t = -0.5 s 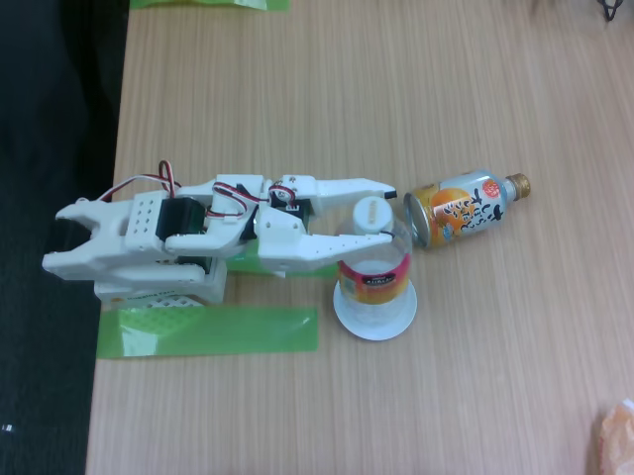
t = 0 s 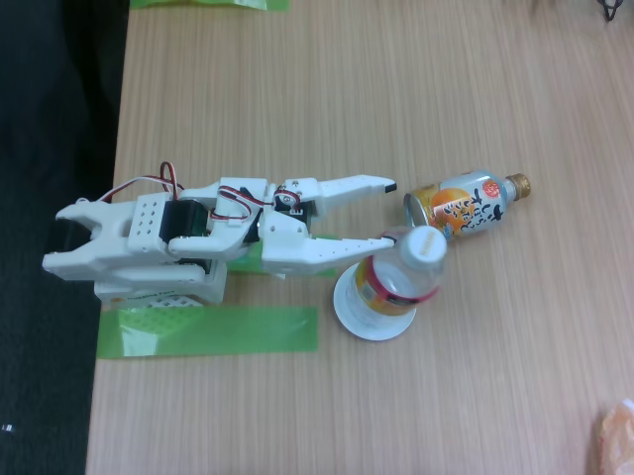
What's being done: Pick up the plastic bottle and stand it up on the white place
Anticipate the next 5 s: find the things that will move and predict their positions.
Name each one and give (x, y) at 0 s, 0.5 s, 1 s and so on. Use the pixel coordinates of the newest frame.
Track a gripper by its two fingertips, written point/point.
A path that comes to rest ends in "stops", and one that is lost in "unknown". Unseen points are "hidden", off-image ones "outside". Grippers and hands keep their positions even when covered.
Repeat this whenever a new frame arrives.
clear plastic bottle with pink and yellow label: (395, 278) (393, 273) (390, 268) stops
gripper: (394, 233)/(395, 194) (394, 233)/(395, 193) (390, 234)/(393, 166) (362, 277)/(388, 177) (342, 248)/(318, 149) (286, 140)/(180, 63) (191, 113)/(85, 86) (44, 130)/(3, 134) (40, 133)/(29, 134) (42, 134)/(42, 134) (42, 134)/(42, 134)

